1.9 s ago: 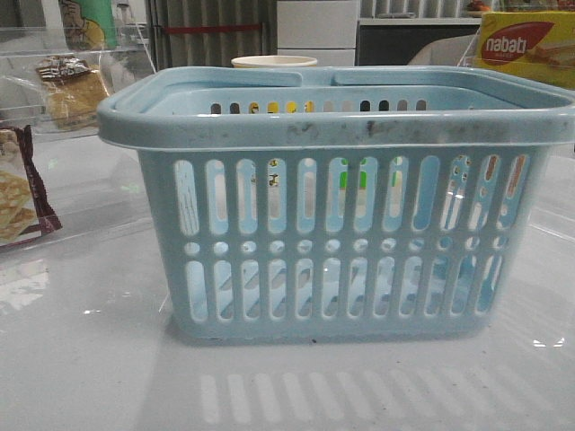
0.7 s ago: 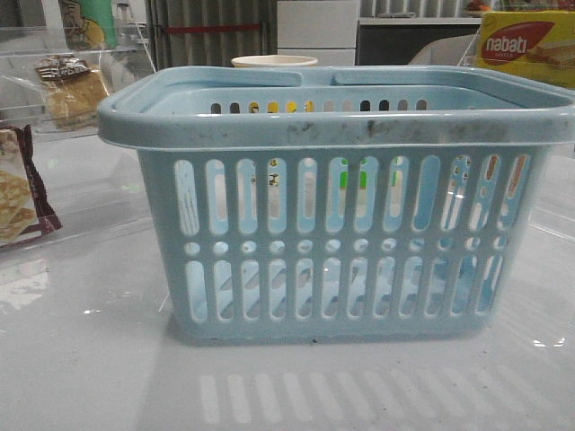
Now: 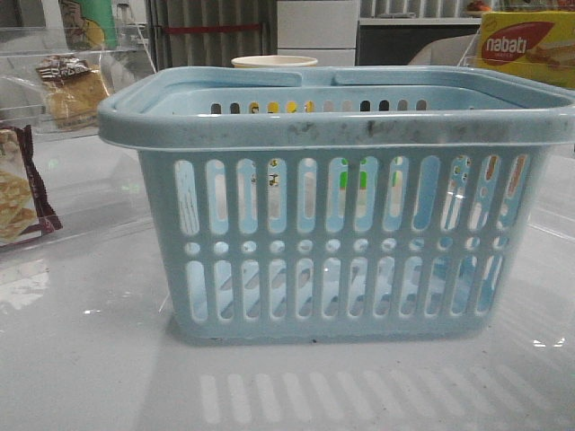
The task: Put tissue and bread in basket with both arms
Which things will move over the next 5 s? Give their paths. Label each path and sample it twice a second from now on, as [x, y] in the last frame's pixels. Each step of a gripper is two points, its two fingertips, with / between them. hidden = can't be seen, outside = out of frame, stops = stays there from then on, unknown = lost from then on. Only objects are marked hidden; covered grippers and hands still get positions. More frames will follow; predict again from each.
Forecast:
black tissue pack: hidden hidden hidden hidden hidden hidden hidden hidden hidden [408, 240] [420, 250]

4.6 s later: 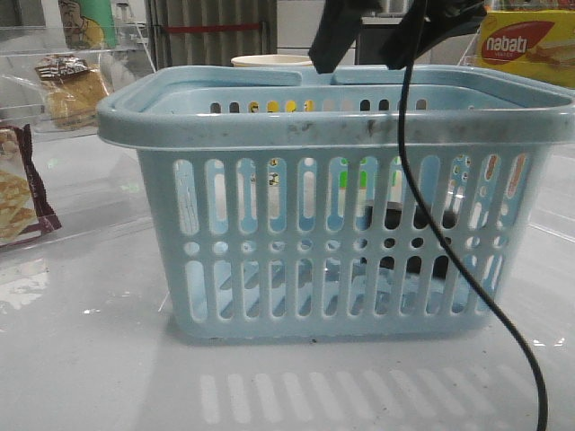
black tissue pack: [408, 240] [423, 253] [439, 267] [448, 275] stops
left gripper: outside outside outside outside outside outside [66, 76]/[2, 66] [82, 93]/[18, 93] [84, 59]/[53, 93] [74, 25]/[48, 75] outside

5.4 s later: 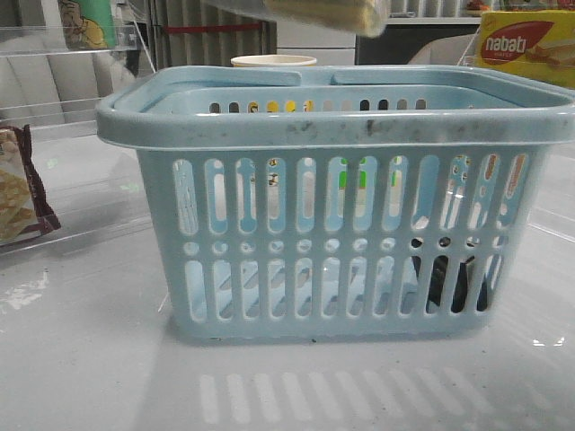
bread in clear wrapper: [314, 7] [290, 110] [266, 213] [261, 235] stops

